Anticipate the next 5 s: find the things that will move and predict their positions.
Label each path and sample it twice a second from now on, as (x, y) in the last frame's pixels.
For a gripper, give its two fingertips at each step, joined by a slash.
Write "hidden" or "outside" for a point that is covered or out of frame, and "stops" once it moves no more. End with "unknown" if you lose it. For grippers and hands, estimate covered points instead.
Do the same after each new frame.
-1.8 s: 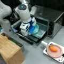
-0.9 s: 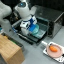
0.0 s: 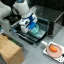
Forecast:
gripper: (30, 33)/(35, 27) (32, 33)/(36, 28) (37, 37)/(41, 31) (39, 41)/(45, 35) (47, 46)/(51, 41) (52, 47)/(56, 41) (52, 49)/(56, 43) (52, 52)/(56, 45) (52, 54)/(55, 47) (51, 54)/(55, 47) (50, 53)/(54, 46)

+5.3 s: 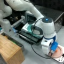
orange toy carrot: (53, 49) (53, 49) (53, 49) (53, 49) (53, 48) (53, 47) (52, 46) (52, 43) (52, 43) (50, 41) (46, 39)
gripper: (50, 53)/(53, 46) (50, 53)/(53, 46) (50, 52)/(53, 47) (51, 51)/(53, 48) (51, 50)/(53, 48) (50, 48)/(52, 46) (48, 45)/(52, 44) (48, 42)/(53, 42) (49, 41)/(54, 41) (49, 40)/(53, 40) (44, 37)/(48, 38)

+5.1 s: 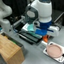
orange toy carrot: (45, 39) (43, 36) (41, 33) (36, 31) (32, 30) (30, 28) (30, 27) (31, 27) (30, 28) (30, 29) (30, 30)
gripper: (44, 36)/(47, 38) (42, 33)/(46, 34) (40, 30)/(43, 31) (35, 29)/(38, 30) (30, 29)/(33, 30) (29, 27)/(31, 28) (29, 26)/(31, 26) (30, 26)/(33, 26) (32, 26)/(34, 27) (31, 26)/(36, 27) (30, 26)/(36, 27)

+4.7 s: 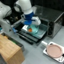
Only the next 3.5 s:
gripper: (30, 26)/(36, 27) (30, 26)/(36, 27) (30, 25)/(37, 26) (28, 25)/(36, 24) (22, 28)/(30, 25) (22, 27)/(29, 23) (24, 27)/(29, 22) (25, 27)/(30, 22)

